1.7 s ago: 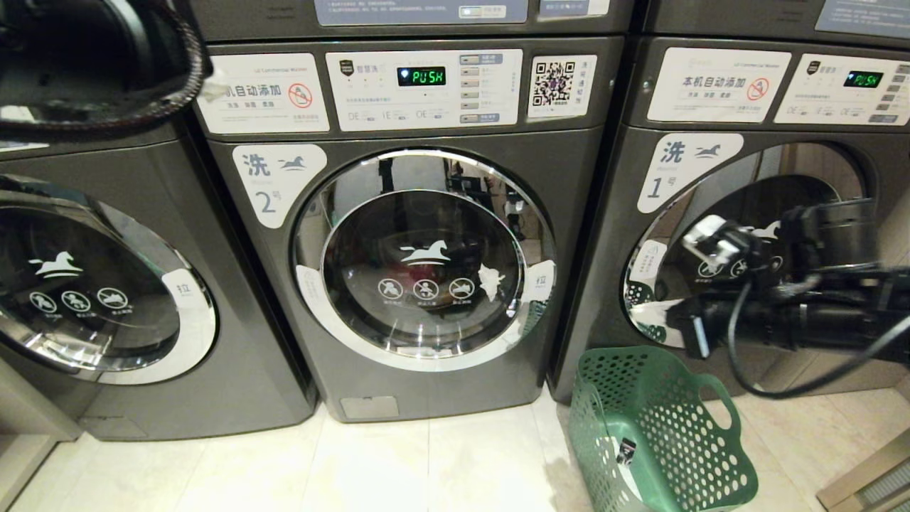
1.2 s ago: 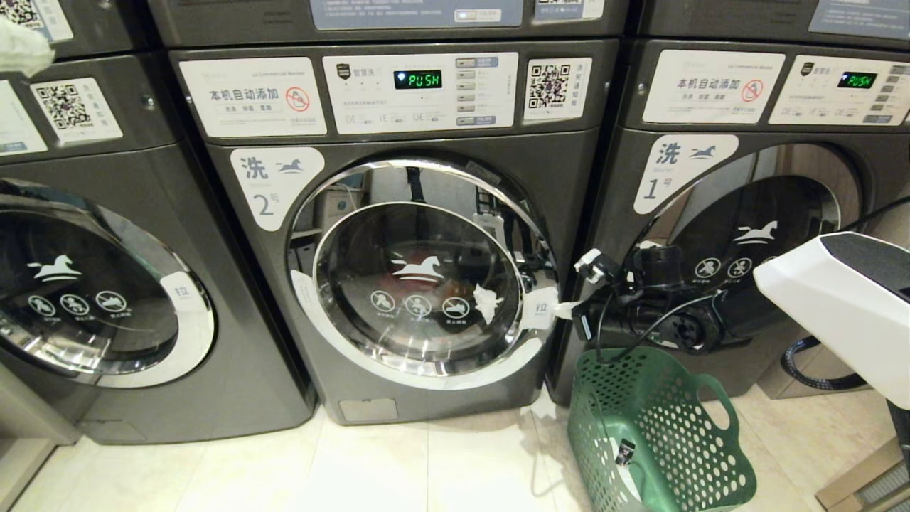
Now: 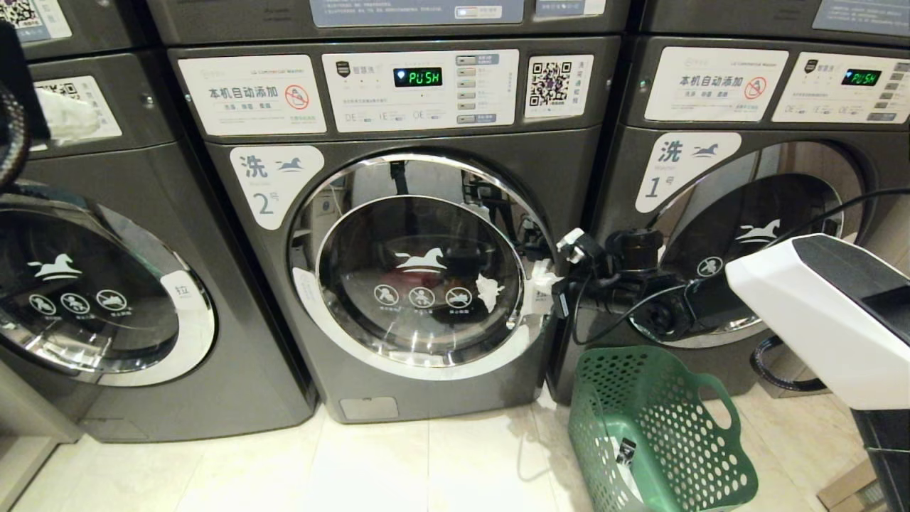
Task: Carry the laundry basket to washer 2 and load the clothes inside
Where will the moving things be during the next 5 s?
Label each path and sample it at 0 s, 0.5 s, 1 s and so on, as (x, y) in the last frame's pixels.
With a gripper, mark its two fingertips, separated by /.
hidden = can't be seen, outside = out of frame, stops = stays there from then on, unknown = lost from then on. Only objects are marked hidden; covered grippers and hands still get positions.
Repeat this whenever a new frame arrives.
robot's left gripper: (104, 121)/(108, 120) (105, 134)/(110, 133) (81, 141)/(86, 140) (47, 153)/(52, 152) outside outside outside outside outside outside outside
robot's right gripper: (541, 278)/(542, 277) (549, 299)/(551, 298) (543, 272)/(544, 271) (538, 258)/(539, 257) (535, 267)/(536, 266) (535, 268)/(536, 267) (539, 261)/(540, 260) (540, 259)/(542, 258) stops

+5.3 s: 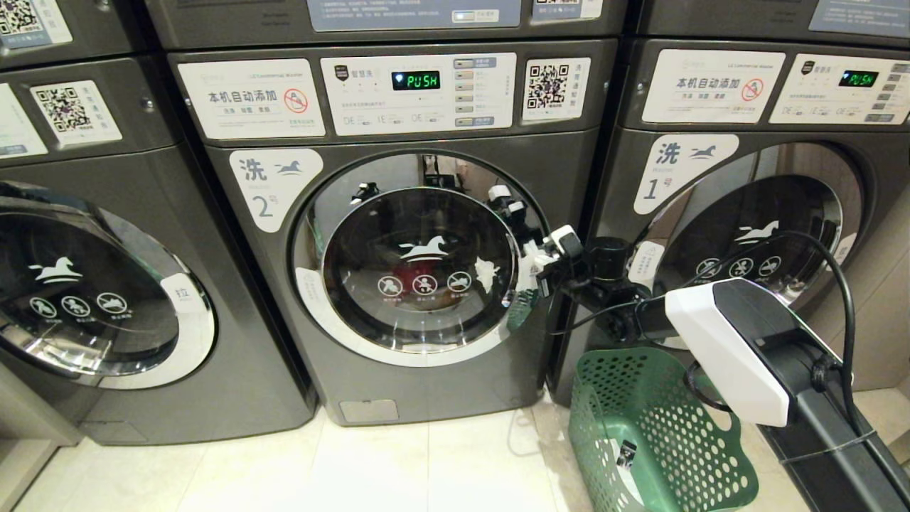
round chrome and glass washer door: (422, 257) (421, 255) (420, 253) (419, 250) (418, 244) stops
robot's right gripper: (541, 253)/(542, 252) (541, 252)/(542, 251) (538, 250)/(539, 249) (538, 248)/(539, 248) (538, 248)/(539, 247) (538, 249)/(539, 248) (540, 292)/(541, 292) (595, 351)/(596, 350) outside outside outside

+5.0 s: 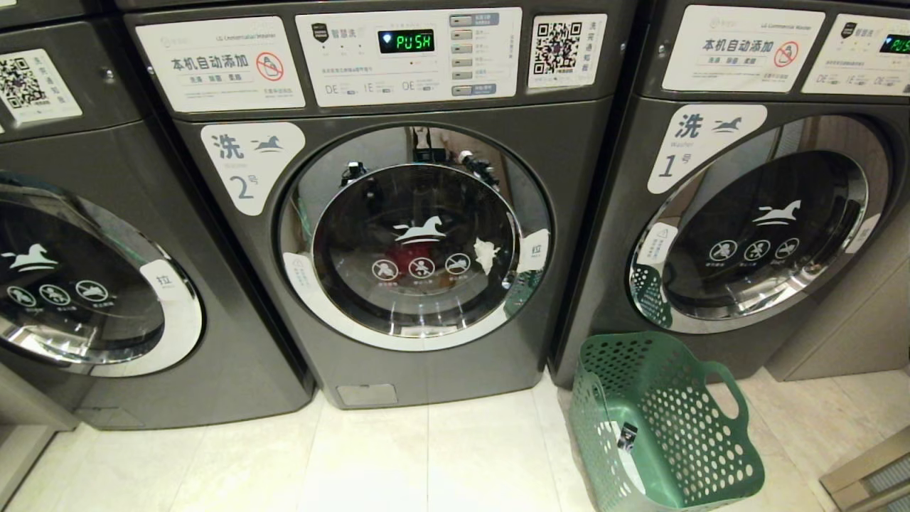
round chrome and glass washer door: (417, 238) (417, 238) (418, 240) (421, 261) (423, 278) (423, 281) (421, 293) (416, 315) (418, 318) (437, 317) (473, 315)

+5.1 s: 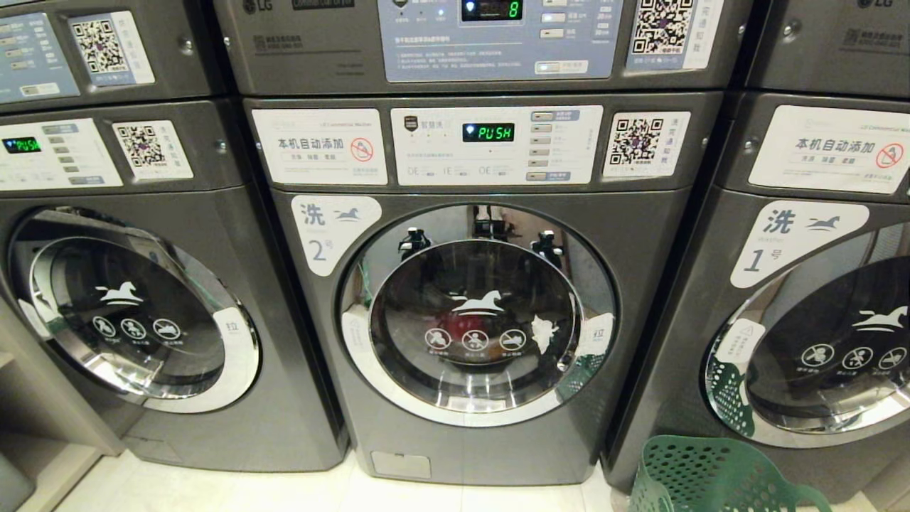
round chrome and glass washer door: (478, 314) (478, 314) (478, 314) (478, 336) (478, 361) (478, 374) stops
robot's right gripper: outside outside outside outside outside outside outside (663, 253)/(665, 251) (552, 272)/(554, 270) (576, 235)/(578, 233) (554, 235)/(556, 234)

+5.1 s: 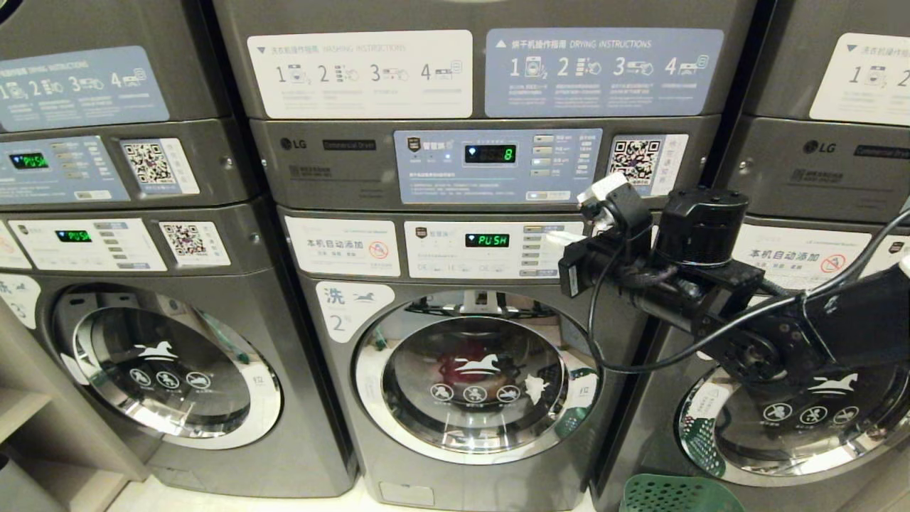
robot's right gripper: (553, 234)/(555, 233) (543, 239)/(545, 237) (536, 243)/(538, 241) (535, 236)/(537, 235) (538, 237)/(540, 236) (542, 235)/(544, 234) (546, 253)/(548, 252) (542, 278)/(544, 277) stops

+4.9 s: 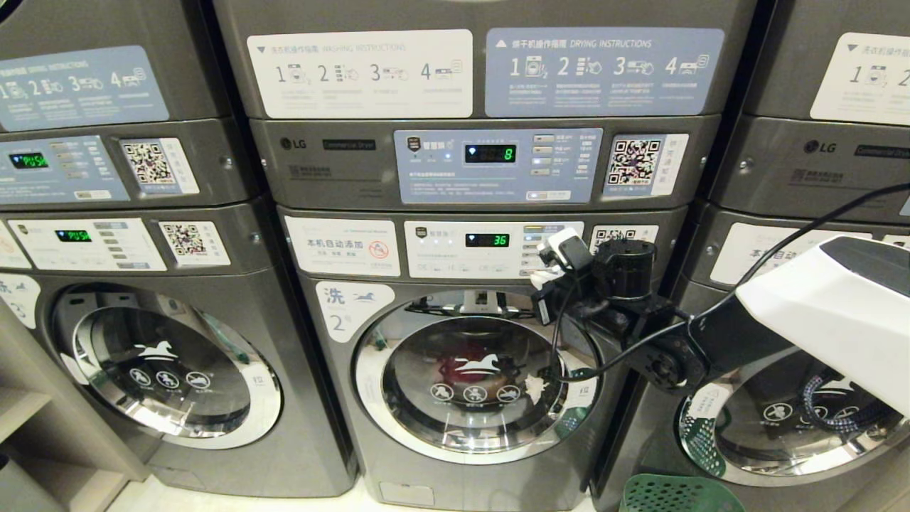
robot's right gripper: (538, 272)/(540, 271) (538, 273)/(540, 272) (533, 267)/(535, 266) (536, 270)/(538, 269) (543, 269)/(545, 268) (546, 271)/(548, 270) (547, 275)/(549, 274) (580, 321)/(582, 320) (773, 366)/(776, 365) outside outside

